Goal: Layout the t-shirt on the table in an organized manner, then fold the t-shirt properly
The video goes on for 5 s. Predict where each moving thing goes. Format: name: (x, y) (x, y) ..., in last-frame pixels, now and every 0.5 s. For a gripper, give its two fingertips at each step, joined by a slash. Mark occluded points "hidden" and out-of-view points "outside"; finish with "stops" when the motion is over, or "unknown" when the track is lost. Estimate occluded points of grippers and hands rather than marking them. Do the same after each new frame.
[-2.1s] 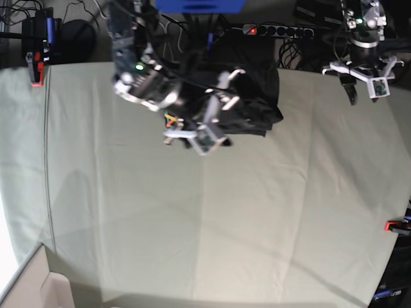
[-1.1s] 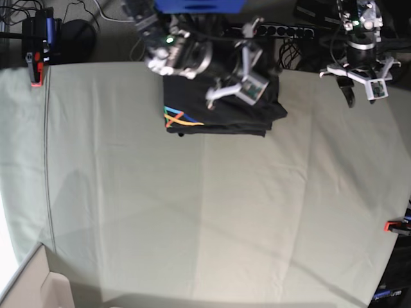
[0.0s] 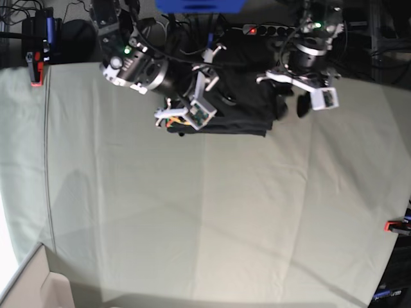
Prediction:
black t-shirt with colorful print: (222, 100) (222, 100) (222, 100) (222, 100) (222, 100) (223, 101) (223, 101) (223, 101) (222, 101) (222, 102) (216, 113)
robot's left gripper: (296, 115)/(277, 117) (293, 116)/(274, 118) (285, 118)/(271, 119) (275, 128)/(275, 128) (286, 137)/(285, 137) (283, 150)/(282, 150) (296, 144)/(268, 147) (289, 105)/(261, 112) (265, 103)/(237, 107) (266, 106)/(239, 110) (256, 110)/(249, 111)
robot's right gripper: (231, 100)/(220, 112) (226, 97)/(215, 109) (226, 97)/(215, 110) (226, 98)/(215, 110) (223, 98)/(213, 111) (215, 100)/(205, 112) (215, 102)/(204, 114) (201, 110)/(183, 125) (202, 103)/(182, 120) (202, 103)/(182, 120) (180, 121)/(159, 138)

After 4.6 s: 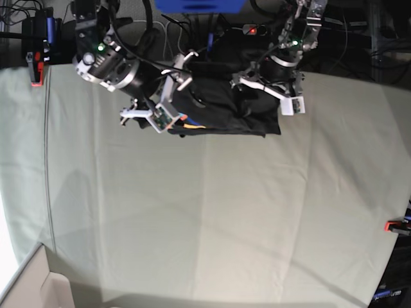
black t-shirt with colorful print: (222, 102) (215, 115) (208, 128) (190, 132) (180, 131) (178, 129) (179, 138) stops
robot's left gripper: (265, 107)/(241, 110) (255, 112)/(249, 113) (229, 160)/(223, 159) (201, 171)/(195, 167) (173, 152)/(170, 146) (164, 160)/(162, 153) (176, 208)/(164, 188) (268, 222)/(247, 213) (369, 146)/(350, 147) (360, 139)/(341, 141) (359, 124)/(340, 125)
robot's right gripper: (202, 103)/(182, 120) (172, 123)/(150, 138) (115, 133)/(92, 142) (91, 130)/(68, 136) (85, 128)/(62, 133) (88, 129)/(65, 134) (88, 132)/(65, 136) (112, 137)/(93, 143) (162, 123)/(161, 124) (157, 135)/(156, 135) (190, 162)/(190, 163)

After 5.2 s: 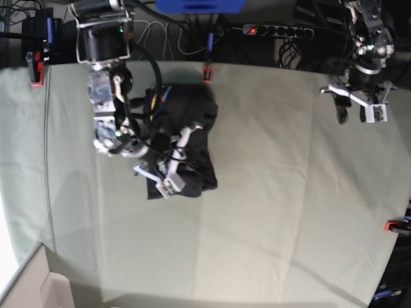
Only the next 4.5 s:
robot's left gripper: (359, 119)/(340, 120) (359, 116)/(340, 117) (356, 114)/(337, 115) (354, 100)/(336, 102) (354, 86)/(335, 87) (349, 76)/(331, 76) (332, 61)/(332, 61) (310, 43)/(310, 43) (290, 32)/(290, 32) (279, 33)/(279, 33)
robot's right gripper: (194, 163)/(193, 163) (217, 161)/(217, 162) (178, 184)/(177, 184) (204, 187)/(204, 188) (189, 191)/(188, 191) (158, 212)/(157, 212) (92, 125)/(91, 126) (97, 57)/(96, 57) (112, 30)/(111, 30) (133, 9)/(132, 9)

